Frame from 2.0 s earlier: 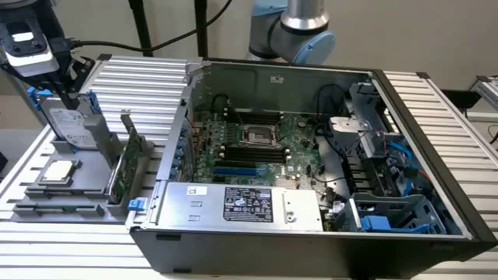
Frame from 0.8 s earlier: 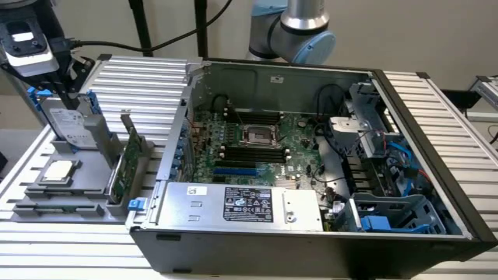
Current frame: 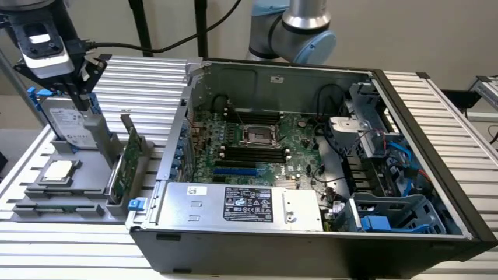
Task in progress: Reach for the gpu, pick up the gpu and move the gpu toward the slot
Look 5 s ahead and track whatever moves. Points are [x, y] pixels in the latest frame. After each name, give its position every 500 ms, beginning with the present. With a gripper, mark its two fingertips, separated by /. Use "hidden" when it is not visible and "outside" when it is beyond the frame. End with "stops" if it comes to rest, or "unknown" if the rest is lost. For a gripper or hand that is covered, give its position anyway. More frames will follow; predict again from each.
black two-finger gripper: [82, 111]/[87, 110] [94, 115]/[98, 114] [98, 123]/[103, 121] [99, 129]/[104, 128] [99, 131]/[103, 130] [99, 131]/[103, 130] [99, 131]/[103, 130] [97, 131]/[105, 130] [89, 131]/[111, 131] [90, 133]/[112, 134] [92, 136]/[114, 137]

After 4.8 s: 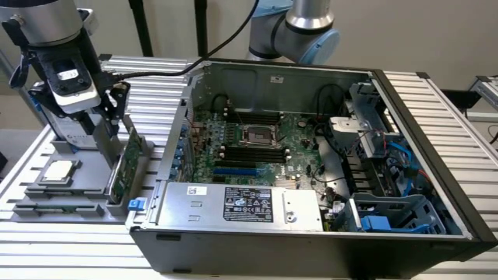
black two-finger gripper: [91, 134]/[114, 135] [93, 139]/[115, 140] [95, 143]/[117, 144] [96, 148]/[119, 149] [98, 153]/[121, 153] [100, 156]/[123, 156] [104, 159]/[126, 159] [107, 162]/[128, 162] [109, 164]/[130, 164] [111, 165]/[129, 165] [113, 166]/[128, 166]

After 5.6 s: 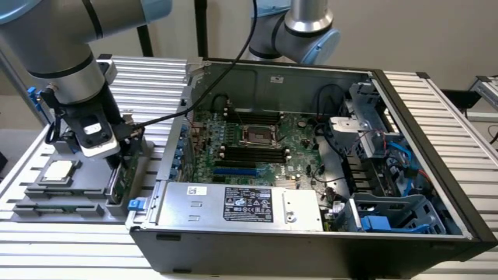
green graphics card: [126, 163] [126, 163] [125, 163] [124, 162] [121, 158] [117, 152] [113, 145] [109, 138] [110, 130] [112, 122] [115, 113]
black two-finger gripper: [116, 167]/[127, 166] [116, 167]/[126, 166] [116, 166]/[126, 166] [115, 165]/[125, 164] [112, 160]/[122, 160] [108, 152]/[118, 152] [104, 143]/[115, 144] [100, 133]/[111, 136] [101, 124]/[112, 126] [102, 114]/[114, 116] [105, 104]/[117, 106]

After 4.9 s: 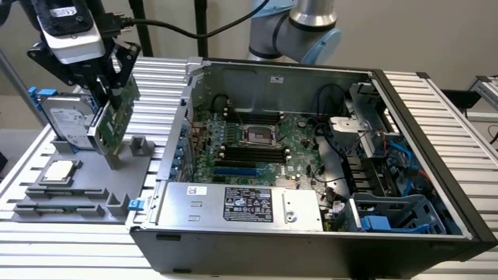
green graphics card: [114, 115] [120, 107] [128, 100] [134, 97] [143, 95] [151, 93] [160, 92] [171, 92] [185, 92] [199, 93] [214, 94]
black two-finger gripper: [103, 106]/[116, 108] [110, 96]/[122, 98] [118, 89]/[131, 91] [125, 85]/[138, 87] [134, 82]/[148, 84] [144, 80]/[156, 82] [153, 79]/[166, 82] [166, 79]/[178, 82] [179, 80]/[192, 82] [194, 81]/[206, 83] [209, 83]/[221, 84]

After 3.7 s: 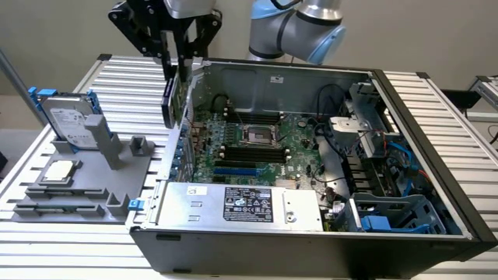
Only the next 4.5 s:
green graphics card: [176, 92] [190, 92] [205, 93] [219, 94] [234, 95] [245, 96] [255, 98] [264, 100] [273, 102] [281, 103]
black two-finger gripper: [170, 79]/[183, 82] [185, 81]/[198, 83] [200, 82]/[212, 84] [215, 83]/[227, 85] [230, 84]/[242, 86] [241, 86]/[253, 87] [250, 88]/[262, 89] [260, 90]/[271, 91] [269, 92]/[280, 93] [276, 94]/[287, 95]

